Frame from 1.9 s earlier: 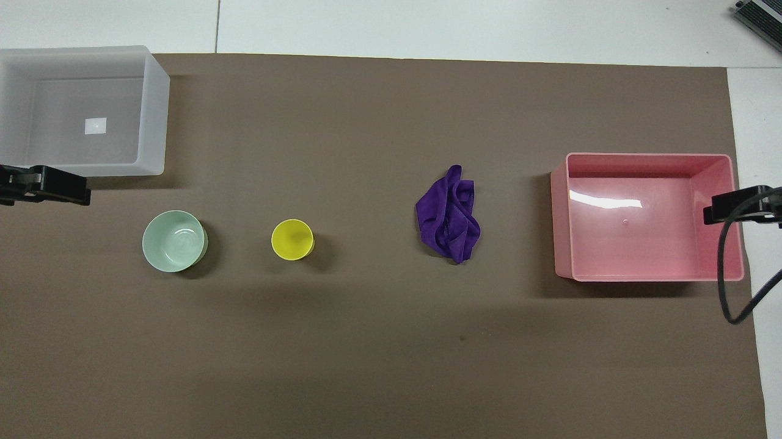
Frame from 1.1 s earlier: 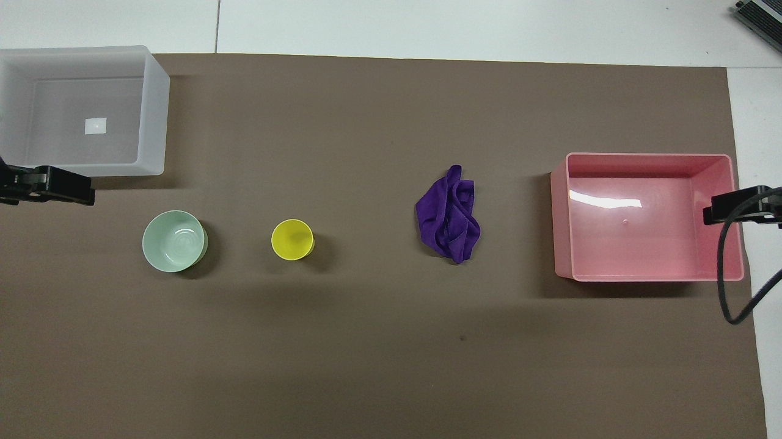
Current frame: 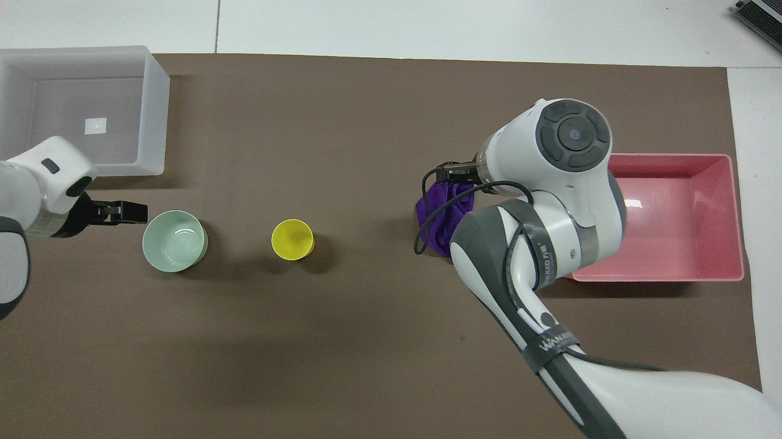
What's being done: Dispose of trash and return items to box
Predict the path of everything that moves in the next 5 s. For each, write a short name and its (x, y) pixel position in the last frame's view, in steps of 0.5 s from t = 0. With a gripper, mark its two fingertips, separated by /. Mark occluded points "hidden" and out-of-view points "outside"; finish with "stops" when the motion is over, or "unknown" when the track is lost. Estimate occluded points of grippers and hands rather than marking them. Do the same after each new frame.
pale green bowl: (175, 241) (175, 241) (175, 241) (180, 238) (158, 220) (104, 163) (81, 116) (93, 107) (98, 117) stops
purple cloth: (448, 216) (448, 216) (448, 216) (455, 215) (473, 208) (565, 199) (640, 204) (645, 215) (620, 226) stops
robot's left gripper: (143, 217)/(90, 219) (173, 239)/(127, 240) (181, 242)/(141, 244) (159, 237)/(158, 237) (106, 204)/(105, 204) (55, 154)/(53, 154) (46, 115)/(44, 115) (69, 116)/(68, 117) (78, 118)/(62, 120) (79, 100)/(30, 103) (148, 151)/(95, 149)
robot's right gripper: (497, 177)/(449, 177) (478, 202)/(436, 205) (470, 208)/(436, 211) (455, 213)/(452, 213) (485, 198)/(482, 198) (586, 186)/(583, 186) (657, 196)/(654, 196) (638, 214)/(635, 214) (633, 218)/(619, 218) (652, 205)/(605, 202) (689, 200)/(635, 195)

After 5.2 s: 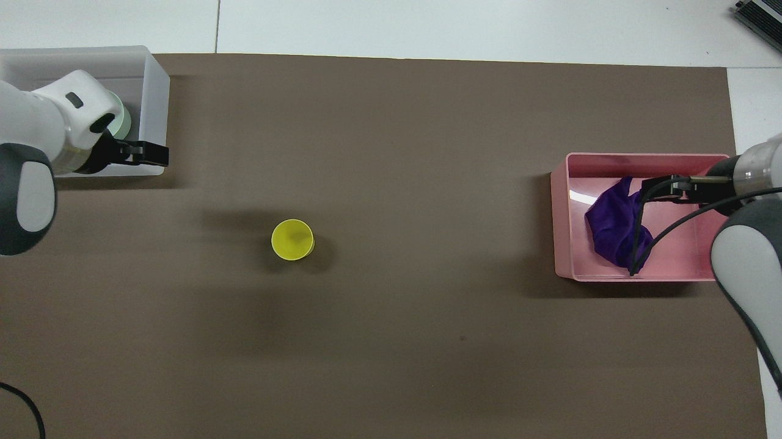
yellow cup: (292, 240) (292, 240) (292, 240) (291, 238) (269, 216) (167, 161) (90, 123) (75, 113) (84, 113) (94, 122) (92, 122)
robot's left gripper: (188, 171)/(136, 170) (268, 209)/(220, 205) (289, 231)/(244, 226) (289, 234)/(268, 232) (262, 218)/(260, 218) (138, 154)/(136, 154) (53, 119)/(52, 119) (58, 109)/(56, 109) (66, 119)/(64, 120) (80, 121)/(67, 123) (70, 115)/(17, 116)
robot's right gripper: (713, 204)/(655, 198) (775, 209)/(706, 202) (779, 207)/(709, 200) (774, 209)/(704, 203) stops

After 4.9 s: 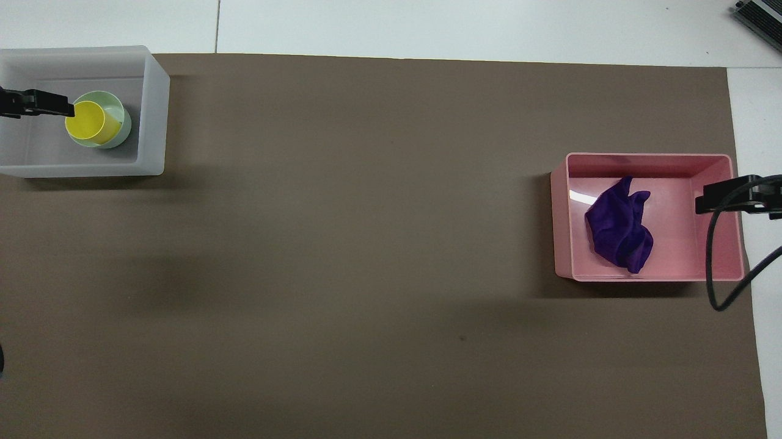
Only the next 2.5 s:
robot's left gripper: (67, 110)/(17, 111) (132, 176)/(75, 172) (123, 196)/(58, 192) (98, 183)/(27, 177) (96, 192)/(25, 187) (90, 193)/(19, 190)

